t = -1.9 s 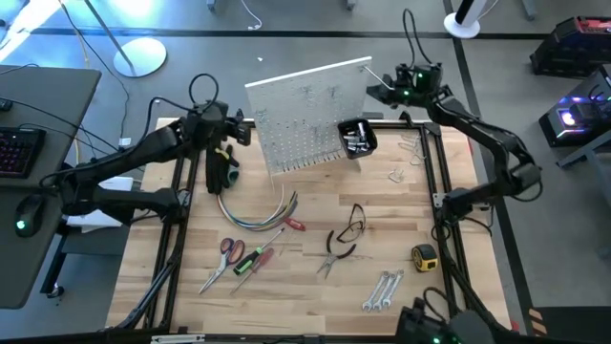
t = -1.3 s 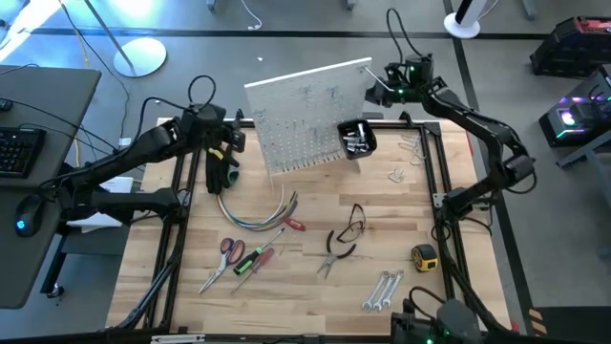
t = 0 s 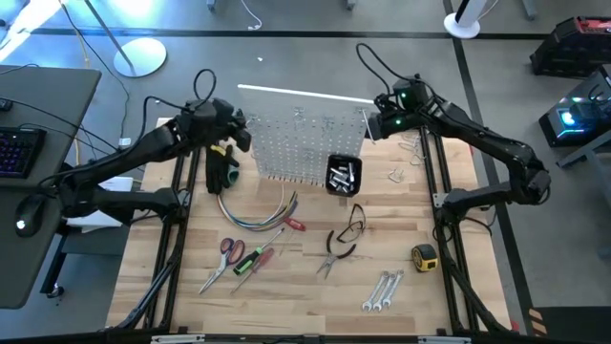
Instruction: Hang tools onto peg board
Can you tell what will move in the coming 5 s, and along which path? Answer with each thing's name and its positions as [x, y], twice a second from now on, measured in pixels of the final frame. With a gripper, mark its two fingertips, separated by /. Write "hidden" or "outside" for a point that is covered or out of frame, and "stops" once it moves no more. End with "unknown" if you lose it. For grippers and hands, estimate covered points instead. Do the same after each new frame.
white pegboard: [306, 136] [307, 146] [308, 156] [305, 160] stops
black bin of sockets: [343, 175] [347, 183] [350, 191] stops
robot's left gripper: [253, 120]/[253, 120] [259, 138]/[259, 138] [260, 149]/[260, 149] [257, 151]/[257, 151] [246, 144]/[246, 144] [229, 130]/[230, 130] [229, 163]/[231, 166] [232, 238]/[235, 246] [227, 258]/[232, 269] [235, 260]/[241, 271] [237, 262]/[243, 272]
robot's right gripper: [352, 136]/[352, 136] [358, 137]/[358, 137] [356, 154]/[356, 154] [357, 152]/[357, 152] [367, 142]/[367, 142] [371, 137]/[371, 137] [383, 133]/[385, 132] [380, 142]/[384, 138] [384, 149]/[389, 145] stops

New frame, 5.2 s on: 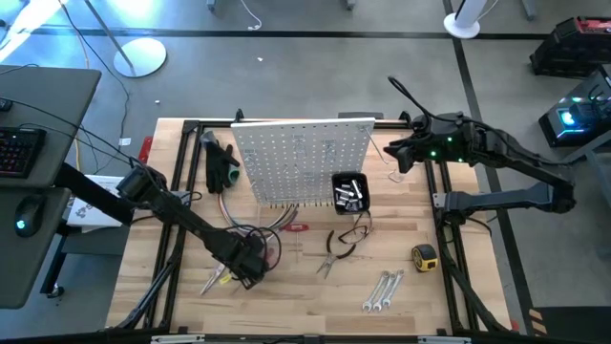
white pegboard: [305, 161] [305, 161] [305, 161] [305, 161] [301, 161] [298, 162] [288, 171] [288, 182] [294, 184] stops
black bin of sockets: [350, 192] [350, 192] [350, 192] [350, 192] [348, 193] [346, 194] [336, 201] [337, 209] [346, 212] stops
green and black screwdriver: [256, 254] [252, 251] [242, 242] [238, 231] [221, 178] [224, 173] [254, 169] [258, 169] [240, 165] stops
red and blue scissors: [224, 262] [218, 261] [207, 258] stops
coil of coloured wires: [258, 217] [258, 217] [258, 217] [258, 217] [258, 217] [258, 217] [257, 220] [250, 231] [247, 236] stops
robot's left gripper: [238, 258]/[244, 268] [236, 258]/[240, 264] [227, 258]/[230, 263] [234, 252]/[234, 258] [225, 194]/[223, 202] [233, 187]/[230, 197] [275, 186]/[276, 195] [269, 186]/[269, 196] [255, 181]/[254, 191] [255, 184]/[255, 194] [253, 177]/[254, 187]
robot's right gripper: [382, 149]/[388, 145] [379, 150]/[384, 146] [375, 147]/[380, 142] [369, 140]/[372, 135] [370, 132]/[369, 127] [369, 146]/[365, 141] [349, 198]/[341, 190] [350, 202]/[343, 193] [361, 196]/[355, 186] [371, 166]/[368, 157] [381, 229]/[375, 221]

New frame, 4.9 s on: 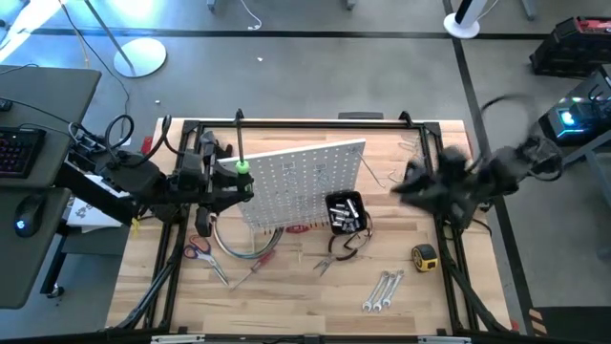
green and black screwdriver: [243, 167] [236, 158] [233, 155] [229, 151] [227, 150] [222, 151] [213, 165] [208, 197] [210, 224] [237, 280] [239, 309]
robot's left gripper: [255, 181]/[255, 191] [251, 170]/[252, 179] [248, 168]/[249, 177] [246, 163]/[247, 172] [245, 163]/[246, 172] [232, 159]/[233, 168] [227, 186]/[223, 194] [215, 212]/[209, 219] [208, 250]/[202, 255] [218, 301]/[217, 305] [215, 322]/[216, 327]
robot's right gripper: [393, 206]/[385, 198] [357, 252]/[359, 245] [371, 207]/[371, 207] [343, 189]/[343, 189] [333, 173]/[333, 173] [332, 183]/[332, 183] [339, 199]/[339, 199] [346, 203]/[346, 203] [346, 217]/[346, 217] [348, 265]/[348, 265] [331, 301]/[331, 301]

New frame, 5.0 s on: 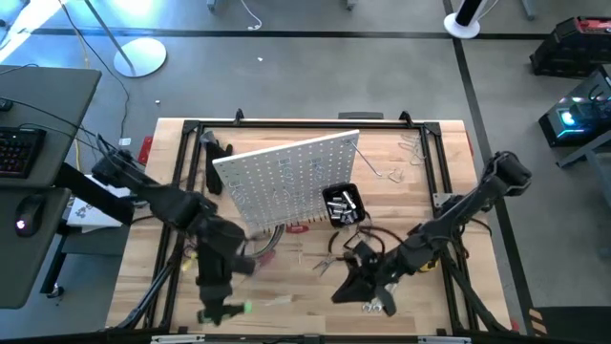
green and black screwdriver: [239, 309] [260, 296] [282, 283] [304, 269] [308, 261] [310, 257] [311, 259] [311, 260] [313, 264] [321, 271] [295, 232]
robot's left gripper: [215, 322]/[216, 327] [243, 312]/[244, 316] [274, 296]/[276, 298] [286, 280]/[287, 282] [291, 272]/[293, 274] [294, 271]/[296, 272] [297, 272]/[299, 273] [297, 274]/[298, 275] [288, 281]/[290, 282] [261, 271]/[257, 273] [256, 205]/[245, 221]
robot's right gripper: [331, 301]/[331, 301] [307, 294]/[307, 294] [315, 293]/[313, 275] [312, 275]/[312, 263] [309, 269]/[310, 252] [303, 268]/[304, 251] [303, 272]/[302, 257] [302, 266]/[302, 259] [304, 268]/[304, 261] [313, 273]/[313, 266] [277, 237]/[277, 230]

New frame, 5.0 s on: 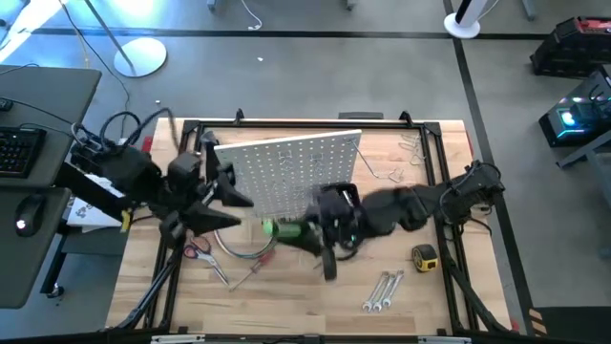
green and black screwdriver: [295, 232] [294, 206] [292, 195] [290, 195] [287, 192] [272, 179] [240, 151] [219, 174] [225, 184] [228, 176] [237, 172]
robot's left gripper: [256, 205]/[245, 221] [275, 190]/[274, 210] [282, 176]/[282, 198] [292, 177]/[292, 198] [290, 179]/[290, 192] [245, 163]/[245, 175] [214, 136]/[217, 146] [198, 165]/[196, 176] [208, 173]/[207, 185] [209, 165]/[208, 177] [221, 166]/[226, 177]
robot's right gripper: [277, 237]/[277, 230] [272, 208]/[272, 202] [270, 210]/[270, 204] [269, 206]/[268, 201] [269, 203]/[269, 198] [279, 216]/[280, 196] [290, 207]/[291, 186] [291, 205]/[292, 186] [274, 181]/[274, 181] [262, 194]/[262, 194] [274, 166]/[274, 166]

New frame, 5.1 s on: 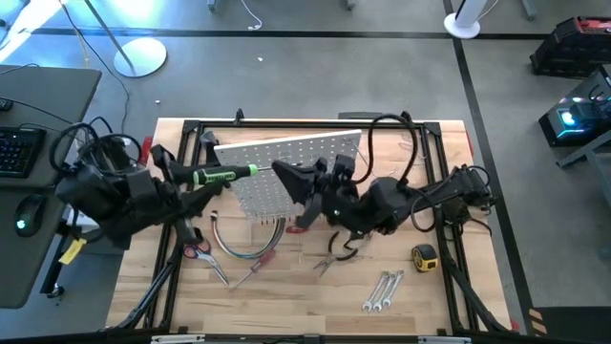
green and black screwdriver: [240, 172] [236, 179] [231, 183] [232, 176] [237, 171] [230, 169] [212, 165] [202, 160] [217, 155] [218, 156] [225, 155]
robot's left gripper: [220, 168]/[225, 179] [212, 174]/[214, 187] [214, 169]/[216, 182] [219, 158]/[222, 171] [229, 151]/[232, 164] [220, 148]/[223, 161] [200, 146]/[203, 157] [201, 147]/[202, 158] [219, 138]/[221, 148] [224, 141]/[224, 152] [233, 137]/[234, 148]
robot's right gripper: [273, 163]/[273, 163] [266, 175]/[266, 175] [258, 185]/[258, 185] [257, 183]/[257, 183] [255, 182]/[255, 182] [260, 178]/[260, 178] [261, 183]/[261, 183] [260, 184]/[260, 184] stops

